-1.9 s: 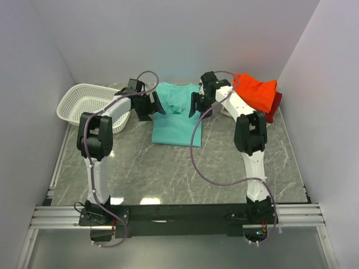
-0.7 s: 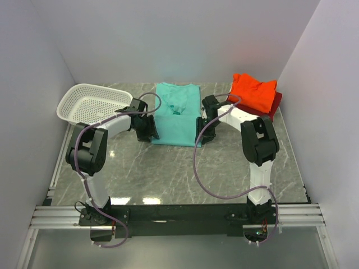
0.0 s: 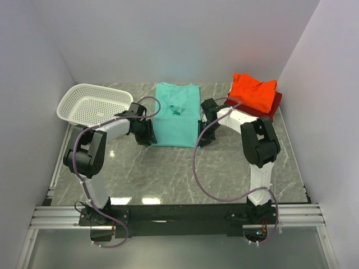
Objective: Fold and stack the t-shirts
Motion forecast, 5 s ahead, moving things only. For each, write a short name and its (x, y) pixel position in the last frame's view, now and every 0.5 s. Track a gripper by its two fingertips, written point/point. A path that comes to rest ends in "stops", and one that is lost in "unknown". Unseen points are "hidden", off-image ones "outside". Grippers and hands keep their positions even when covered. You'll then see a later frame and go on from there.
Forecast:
teal t-shirt: (177, 115) (177, 115) (177, 116) (176, 117) (176, 118) (178, 128) (181, 138) (183, 139) (183, 137) (183, 129) (181, 127)
robot's left gripper: (150, 144)/(156, 142) (152, 144)/(156, 143) (154, 144)/(154, 144) (152, 144)/(152, 144) (151, 143)/(151, 143) (151, 149)/(151, 149) (155, 160)/(155, 160) (160, 151)/(160, 151) (160, 138)/(160, 138) (159, 128)/(159, 128) (154, 111)/(165, 103)
robot's right gripper: (197, 146)/(200, 147) (197, 147)/(198, 147) (198, 147)/(198, 147) (199, 147)/(199, 147) (201, 143)/(201, 143) (205, 146)/(205, 146) (213, 153)/(213, 153) (210, 142)/(210, 142) (207, 126)/(207, 126) (204, 115)/(204, 115) (188, 95)/(200, 98)

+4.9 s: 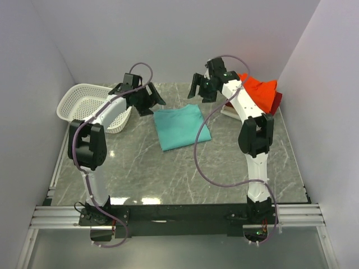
teal t-shirt: (181, 127) (181, 127) (181, 127) (181, 127) (181, 127) (183, 127) (190, 120) (198, 112) (207, 104) (226, 94) (230, 81)
robot's left gripper: (154, 113)/(165, 104) (156, 127)/(167, 121) (155, 134)/(165, 130) (157, 136)/(163, 134) (161, 137)/(161, 137) (163, 137)/(163, 137) (164, 136)/(164, 136) (162, 137)/(171, 133) (160, 141)/(169, 137) (161, 142)/(169, 138) (161, 144)/(169, 140)
robot's right gripper: (189, 98)/(202, 102) (193, 101)/(206, 104) (197, 119)/(209, 122) (198, 120)/(210, 123) (197, 125)/(209, 127) (194, 124)/(204, 126) (193, 128)/(195, 129) (198, 120)/(198, 120) (215, 97)/(215, 97) (231, 86)/(231, 86) (235, 73)/(235, 73)

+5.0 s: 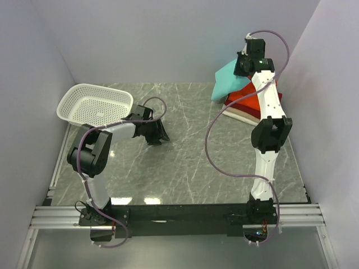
teal t-shirt: (231, 80) (256, 75) (255, 83) (250, 82) (244, 81) (245, 85) (250, 88) (254, 90) stops
robot's left gripper: (161, 144)/(169, 140) (163, 147)/(171, 144) (162, 149)/(171, 145) (162, 149)/(171, 146) (162, 149)/(171, 146) (162, 149)/(171, 146) (162, 149)/(171, 146) (159, 147)/(168, 144) (155, 135)/(165, 131) (149, 134)/(158, 130) (143, 135)/(153, 131)
robot's right gripper: (236, 72)/(236, 72) (260, 67)/(260, 67) (260, 79)/(260, 79) (253, 60)/(253, 60) (248, 71)/(248, 71) (260, 87)/(260, 87) (263, 94)/(269, 98) (267, 86)/(282, 95) (248, 105)/(261, 114) (212, 136)/(227, 138) (214, 136)/(230, 137)

